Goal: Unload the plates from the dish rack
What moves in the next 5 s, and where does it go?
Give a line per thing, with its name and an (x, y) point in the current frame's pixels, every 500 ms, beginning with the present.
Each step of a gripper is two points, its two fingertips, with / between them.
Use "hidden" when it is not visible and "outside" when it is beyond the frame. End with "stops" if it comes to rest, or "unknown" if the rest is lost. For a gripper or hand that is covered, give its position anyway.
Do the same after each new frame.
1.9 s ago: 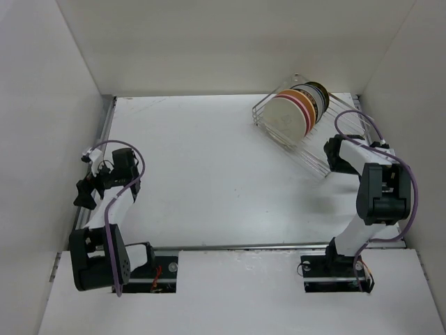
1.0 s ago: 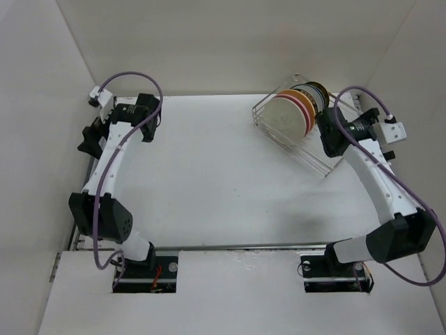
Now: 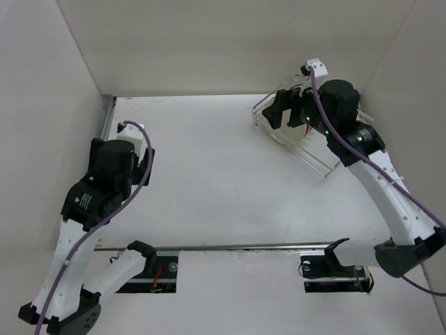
cream plate: (284, 121) (284, 121) (284, 121) (284, 121) (285, 115) (285, 84) (239, 113) (210, 154) (206, 165) stops
pink plate: (290, 117) (290, 117) (290, 117) (290, 117) (289, 113) (284, 113) stops
robot's left gripper: (104, 160)/(139, 166) (128, 167)/(159, 175) (130, 164)/(159, 173) (127, 162)/(157, 172) (127, 161)/(156, 171) (129, 160)/(158, 170) (143, 149)/(173, 157) (134, 159)/(165, 166) (130, 159)/(161, 166) (128, 158)/(160, 165) (125, 157)/(157, 164)
robot's right gripper: (264, 110)/(288, 103) (280, 96)/(299, 96) (294, 106)/(307, 108) (293, 117)/(304, 118) (302, 118)/(302, 118) (311, 95)/(312, 95) (266, 111)/(267, 111) (224, 163)/(226, 163) (223, 161)/(234, 162) (260, 106)/(278, 106) (290, 101)/(303, 101)

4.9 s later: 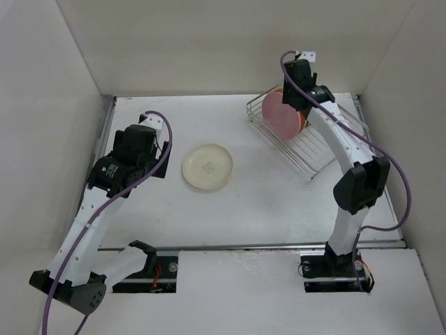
pink plate: (281, 115) (279, 116) (278, 118) (276, 119) (276, 119) (277, 118) (280, 116) (282, 116) (280, 114) (280, 98) (262, 97)
robot's right gripper: (292, 96)/(305, 97) (295, 99)/(305, 100) (292, 107)/(301, 107) (292, 95)/(310, 94) (278, 105)/(296, 101) (281, 105)/(298, 102) (279, 98)/(297, 95) (281, 107)/(296, 104) (290, 106)/(295, 105) (299, 106)/(300, 106) (309, 75)/(310, 75)

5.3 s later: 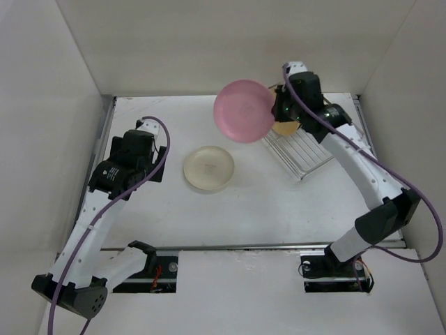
pink plate: (245, 111) (211, 151) (208, 165) stops
robot's left gripper: (121, 163)/(153, 169) (111, 170)/(143, 171) (107, 172)/(139, 171) (102, 169)/(134, 166) (100, 170)/(132, 167) stops
robot's right gripper: (273, 110)/(273, 110) (235, 149)/(235, 149) (226, 158)/(235, 158) (225, 159)/(237, 158) (226, 162)/(238, 159) (228, 162)/(239, 159) (230, 109)/(246, 106) (299, 85)/(312, 87) (291, 95)/(302, 96) (293, 101)/(298, 101) (297, 101)/(300, 101)

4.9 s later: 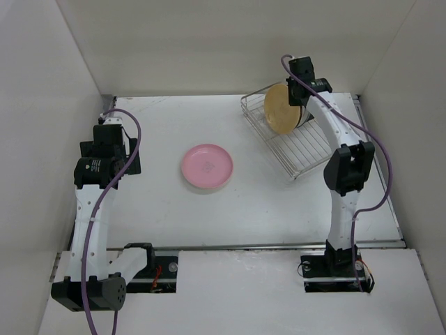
orange plate: (282, 109) (288, 78) (248, 116) (201, 161) (201, 165) (200, 166) (207, 157) (208, 162) stops
robot's right gripper: (297, 102)/(299, 102) (316, 78)/(317, 78) (254, 100)/(255, 100) (221, 149)/(221, 149) (221, 155)/(222, 154) (221, 155)/(221, 155) (228, 147)/(228, 147) (225, 152)/(237, 148) (223, 157)/(230, 153) (223, 163)/(229, 160) (223, 165)/(229, 162)

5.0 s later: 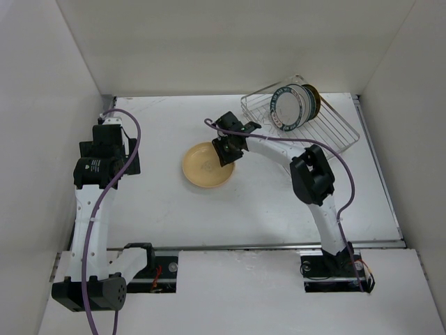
white plate with green lettered rim: (286, 109) (286, 109) (286, 109) (286, 109) (286, 109) (292, 98) (295, 74) (229, 119) (196, 141) (196, 141) (171, 128)
robot's left gripper: (96, 170)/(128, 167) (96, 170)/(128, 167) (96, 170)/(128, 167) (99, 170)/(132, 167) (136, 170)/(163, 170) (139, 171)/(166, 171) (140, 169)/(167, 169) (156, 154)/(179, 152) (168, 150)/(184, 147) (180, 150)/(182, 150) (156, 138)/(157, 137)
robot's right gripper: (223, 165)/(229, 162) (223, 136)/(232, 133) (308, 80)/(318, 83) (295, 95)/(304, 97) (299, 100)/(301, 101) (303, 94)/(306, 94) (322, 55)/(322, 55) (226, 112)/(226, 112) (212, 123)/(212, 123) (212, 126)/(212, 126) (207, 110)/(219, 108)

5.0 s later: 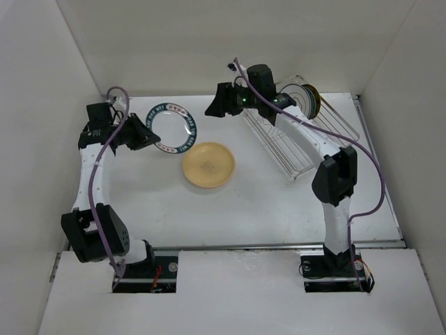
white plate with green lettered rim: (171, 128) (146, 131) (146, 137) stops
white plate with thin dark rim: (293, 106) (293, 106) (293, 106) (293, 106) (293, 106) (277, 102) (261, 98) (242, 98) (203, 132) (202, 134) (157, 120)
robot's left gripper: (158, 139)/(159, 138) (138, 140)/(139, 139) (138, 151)/(141, 146) (133, 168)/(140, 152) (123, 167)/(137, 148) (134, 153)/(154, 140) (152, 146)/(171, 138) (173, 134)/(190, 130) (176, 137)/(189, 132) (187, 134)/(188, 134) (149, 124)/(150, 123)
robot's right gripper: (206, 113)/(217, 111) (263, 75)/(280, 80) (302, 72)/(317, 78) (306, 85)/(318, 89) (303, 94)/(310, 96) (306, 96)/(307, 96) (317, 77)/(318, 78) (257, 94)/(257, 94) (221, 115)/(221, 115) (219, 120)/(219, 120) (216, 111)/(225, 111)

